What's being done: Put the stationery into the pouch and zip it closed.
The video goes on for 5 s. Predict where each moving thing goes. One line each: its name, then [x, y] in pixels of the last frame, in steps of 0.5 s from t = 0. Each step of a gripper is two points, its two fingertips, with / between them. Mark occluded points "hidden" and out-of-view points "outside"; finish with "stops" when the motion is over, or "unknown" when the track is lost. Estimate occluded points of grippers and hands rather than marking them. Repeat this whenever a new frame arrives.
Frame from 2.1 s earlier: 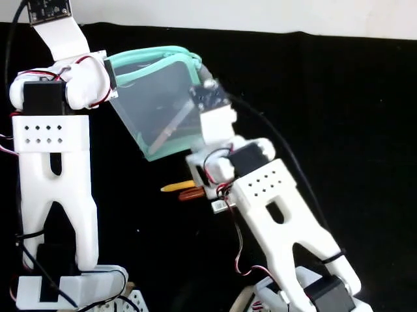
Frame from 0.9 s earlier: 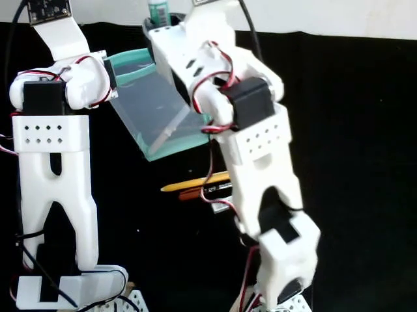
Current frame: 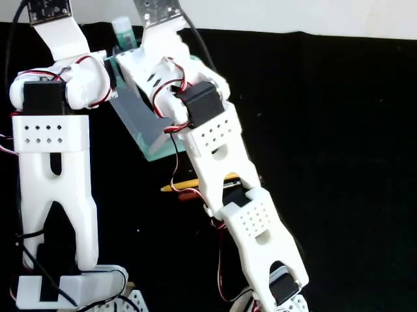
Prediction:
green and white glue stick: [128, 40] [140, 83] [153, 125] [155, 131] stops
left gripper: [118, 77]/[117, 72] [117, 77]/[115, 71] [116, 76]/[114, 70] [107, 76]/[105, 70] stops
right gripper: [118, 49]/[137, 44] [123, 53]/[146, 47] [129, 56]/[155, 50] [149, 59]/[179, 51] [164, 64]/[194, 56] [179, 114]/[202, 101] [197, 160]/[211, 142] [213, 193]/[219, 174] [221, 206]/[222, 189] [224, 208]/[223, 195] [222, 198]/[222, 188]

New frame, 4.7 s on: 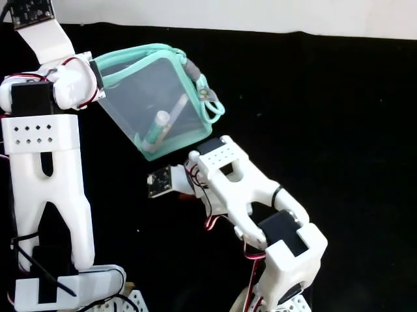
white eraser with barcode: hidden hidden hidden [168, 72] [149, 52] [128, 39] [127, 50] [134, 73] [142, 99] [150, 125] [150, 125]
left gripper: [106, 78]/[104, 72] [106, 78]/[104, 72] [111, 78]/[109, 72] [113, 78]/[111, 72] stops
right gripper: [225, 209]/[223, 198] [220, 192]/[222, 182] [205, 162]/[212, 154] [173, 99]/[185, 92] [137, 49]/[154, 42] [115, 36]/[133, 28] [115, 47]/[131, 40] [135, 50]/[156, 46] [164, 45]/[193, 41] [192, 39]/[229, 37] [196, 58]/[230, 54]

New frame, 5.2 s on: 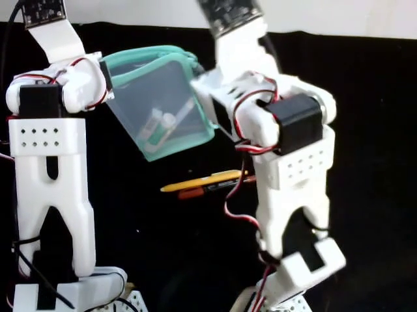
yellow pen: [205, 181] [205, 181] [205, 181] [205, 181] [204, 180] [203, 178] [205, 175] [209, 160] [212, 146] [201, 84] [179, 34]
black marker with red-brown cap: [220, 186] [220, 186] [220, 186] [220, 186] [220, 186] hidden hidden hidden [217, 164] [200, 107] [172, 53]
right gripper: [199, 72]/[228, 65] [187, 156]/[201, 137] [199, 194]/[205, 175] [201, 199]/[202, 178] [200, 197]/[199, 177] [199, 193]/[197, 176] [199, 187]/[199, 172] [199, 168]/[203, 155] [199, 150]/[208, 137] [183, 84]/[203, 70] [155, 23]/[183, 17]

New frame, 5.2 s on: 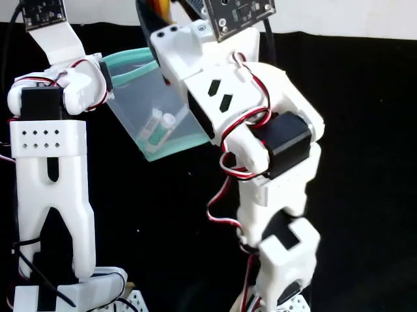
translucent pouch with mint trim: [161, 101] [161, 101] [161, 101] [161, 101] [161, 101] [162, 102] [163, 102] [162, 102] [169, 104] [179, 106] [182, 107]
green and white glue stick: [160, 133] [160, 133] [160, 133] [160, 133] [160, 133] [160, 133] [161, 134] [161, 134] [164, 135] [168, 136] [169, 137]
white eraser with barcode: [150, 125] [150, 125] [150, 125] [150, 125] [150, 125] [151, 127] [152, 127] [152, 127] [156, 128] [163, 129] [164, 129]
yellow pen: [167, 18] [151, 20] [139, 27] [134, 41] [129, 54] [133, 81] [150, 99] [158, 101] [165, 104] [176, 107] [179, 109]
black marker with red-brown cap: [158, 33] [144, 35] [133, 42] [127, 57] [121, 71] [125, 95] [128, 113] [127, 118] [132, 117] [139, 116] [143, 116]
white pen: [172, 126] [172, 126] [172, 126] [172, 126] [172, 126] [173, 126] [173, 127] [173, 127] [176, 129] [181, 132] [182, 133]
left gripper: [114, 79]/[113, 73] [114, 79]/[113, 73] [114, 79]/[113, 73] [114, 79]/[113, 73] [114, 79]/[113, 73] [116, 80]/[114, 74] [116, 80]/[115, 74] [116, 80]/[115, 74] [126, 81]/[125, 75] [144, 82]/[143, 76] [149, 83]/[149, 77]
right gripper: [141, 0]/[171, 0] [123, 0]/[152, 0] [113, 8]/[140, 7] [112, 27]/[137, 25] [112, 47]/[133, 42] [114, 55]/[139, 51] [133, 37]/[164, 40] [187, 24]/[219, 31] [229, 35]/[257, 39] [251, 57]/[274, 53] [249, 109]/[268, 100]

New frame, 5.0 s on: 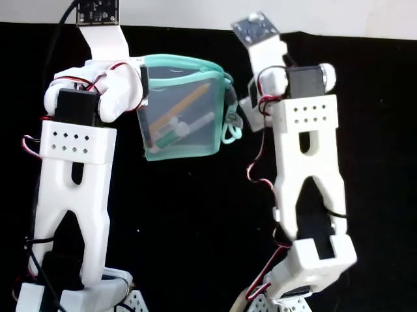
right gripper: [249, 109]/[268, 100] [241, 119]/[262, 109] [233, 129]/[256, 118] [234, 132]/[261, 123] [231, 140]/[263, 133] [225, 137]/[255, 130] [222, 121]/[247, 115] [223, 105]/[241, 101] [233, 114]/[248, 110] [238, 120]/[251, 117] [242, 116]/[252, 115]

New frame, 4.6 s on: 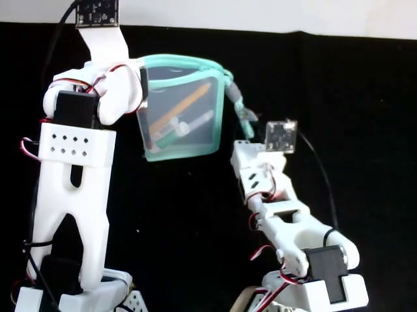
translucent pouch with mint trim: [182, 107] [182, 107] [182, 107] [182, 107] [182, 107] [182, 107] [182, 106] [201, 107] [221, 113] [250, 137] [254, 137]
green and white glue stick: [169, 137] [169, 137] [169, 137] [169, 137] [169, 137] [169, 137] [169, 136] [182, 133] [200, 136] [243, 168] [248, 168]
white eraser with barcode: [165, 129] [165, 129] [165, 129] [165, 129] [165, 129] [165, 129] [165, 129] [177, 125] [195, 127] [236, 157] [243, 156]
yellow pen: [180, 109] [180, 109] [180, 109] [180, 109] [180, 109] [180, 109] [180, 107] [199, 110] [219, 116] [251, 140] [254, 140]
black marker with red-brown cap: [143, 117] [143, 117] [143, 117] [143, 117] [143, 117] [143, 117] [145, 116] [180, 120] [215, 128] [249, 156] [253, 155]
white pen: [182, 132] [182, 132] [182, 132] [182, 132] [182, 132] [182, 132] [182, 132] [196, 132] [215, 137] [256, 168] [258, 169]
left gripper: [149, 85]/[148, 79] [149, 85]/[148, 79] [149, 85]/[148, 79] [149, 85]/[148, 79] [149, 85]/[148, 79] [149, 85]/[148, 79] [150, 82]/[149, 76] [177, 76]/[177, 70] [199, 75]/[200, 69] [205, 92]/[206, 85] [199, 89]/[200, 81]
right gripper: [239, 121]/[251, 118] [242, 115]/[252, 114] [260, 113]/[270, 110] [260, 103]/[270, 99] [248, 105]/[257, 101] [246, 110]/[255, 105] [259, 81]/[268, 78] [279, 56]/[291, 54] [297, 32]/[311, 31] [308, 11]/[322, 12] [308, 7]/[322, 9]

